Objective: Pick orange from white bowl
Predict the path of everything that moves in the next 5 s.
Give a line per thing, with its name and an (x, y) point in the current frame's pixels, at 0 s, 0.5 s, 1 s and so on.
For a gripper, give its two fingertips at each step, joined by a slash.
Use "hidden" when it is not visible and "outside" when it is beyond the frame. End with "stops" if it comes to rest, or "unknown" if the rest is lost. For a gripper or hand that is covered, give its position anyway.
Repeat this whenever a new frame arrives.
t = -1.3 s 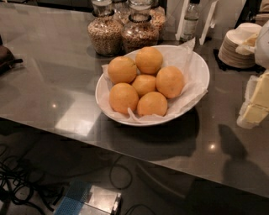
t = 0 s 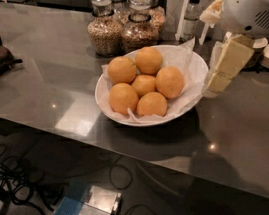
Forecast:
robot gripper: (209, 95)/(202, 18) (162, 86)/(162, 23) (143, 80)/(146, 22) (134, 73)/(137, 19) (126, 70)/(128, 21) (127, 68)/(127, 39) (130, 70)/(133, 42) (135, 71)/(142, 35) (137, 68)/(143, 38) (138, 67)/(143, 44) (141, 70)/(146, 47)

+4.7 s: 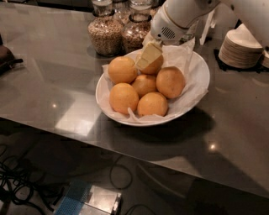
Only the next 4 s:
orange: (150, 61) (152, 62) (154, 63) (154, 63) (155, 63) (150, 53) (146, 43) (157, 35) (166, 35)
robot gripper: (139, 68)/(144, 45) (142, 72)/(148, 48) (144, 77)/(152, 50) (146, 73)/(152, 51) (147, 73)/(153, 52) (143, 65)/(150, 39) (139, 58)/(146, 27) (151, 51)/(156, 14) (162, 54)/(162, 10)

